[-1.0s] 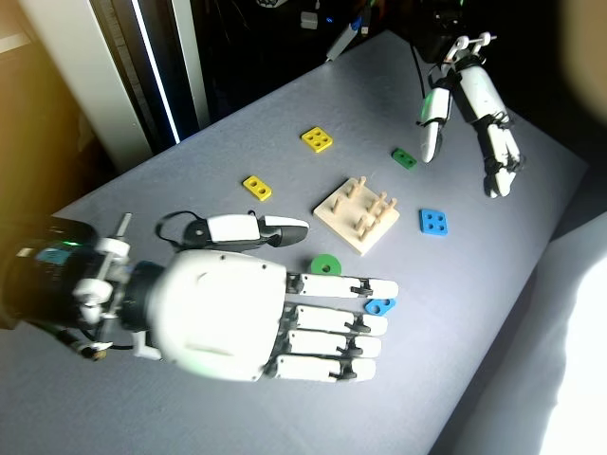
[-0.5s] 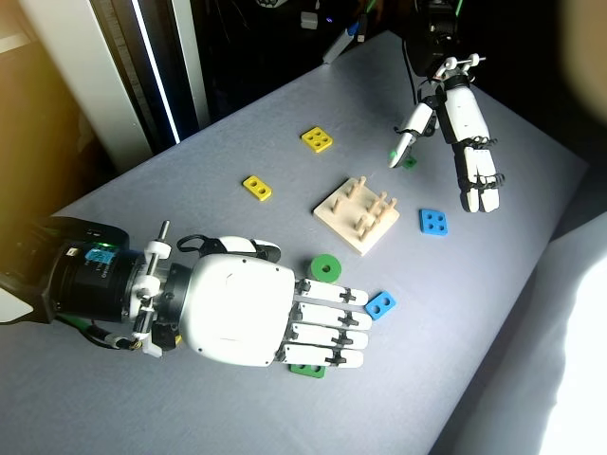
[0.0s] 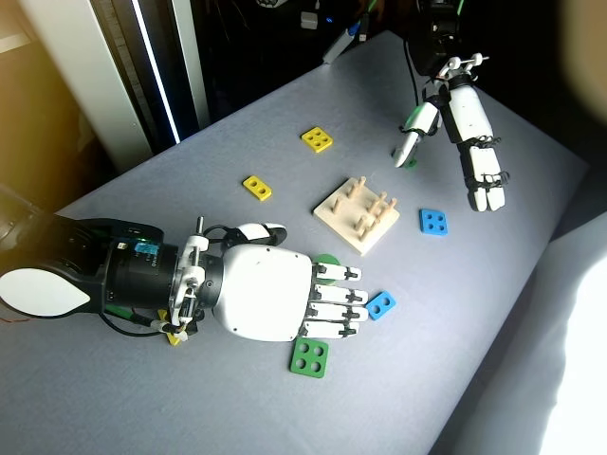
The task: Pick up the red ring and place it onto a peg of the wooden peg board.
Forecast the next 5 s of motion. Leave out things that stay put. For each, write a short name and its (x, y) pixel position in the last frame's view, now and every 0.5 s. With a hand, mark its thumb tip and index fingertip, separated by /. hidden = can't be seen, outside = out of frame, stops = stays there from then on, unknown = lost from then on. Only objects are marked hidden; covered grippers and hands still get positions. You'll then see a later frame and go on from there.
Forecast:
green-topped stack of rings: (325, 268) (325, 268) (325, 268) (325, 268) (325, 268) (325, 267) (325, 264) (327, 251) (331, 226) (333, 204) hidden
left robot hand: (284, 233)/(359, 274) (293, 240)/(364, 281) (303, 247)/(369, 287) (304, 250)/(368, 293) (304, 249)/(362, 287) (307, 253)/(359, 284) (309, 253)/(357, 279) (311, 241)/(358, 265) (314, 216)/(360, 238) (316, 196)/(361, 209) (323, 180)/(369, 176)
right robot hand: (396, 166)/(480, 209) (397, 166)/(481, 209) (398, 166)/(483, 209) (397, 165)/(483, 209) (397, 165)/(484, 209) (397, 164)/(485, 209) (398, 164)/(486, 208) (402, 164)/(490, 206) (406, 165)/(493, 205) stops

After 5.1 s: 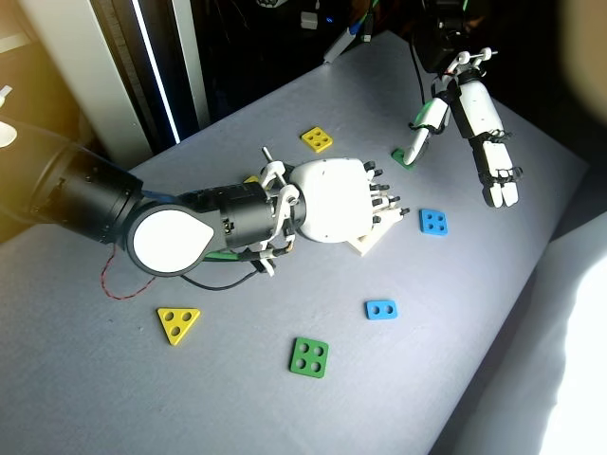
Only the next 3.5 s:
left robot hand: (324, 176)/(371, 170) (326, 177)/(372, 170) (327, 183)/(372, 176) (326, 186)/(372, 180) (325, 188)/(371, 182) (324, 191)/(371, 184) (313, 183)/(398, 178) (304, 201)/(413, 241)
right robot hand: (407, 163)/(496, 206) (406, 164)/(495, 206) (406, 164)/(495, 207) (407, 164)/(495, 208) (407, 164)/(495, 208) (407, 164)/(495, 208) (407, 164)/(495, 208) (425, 144)/(525, 178)

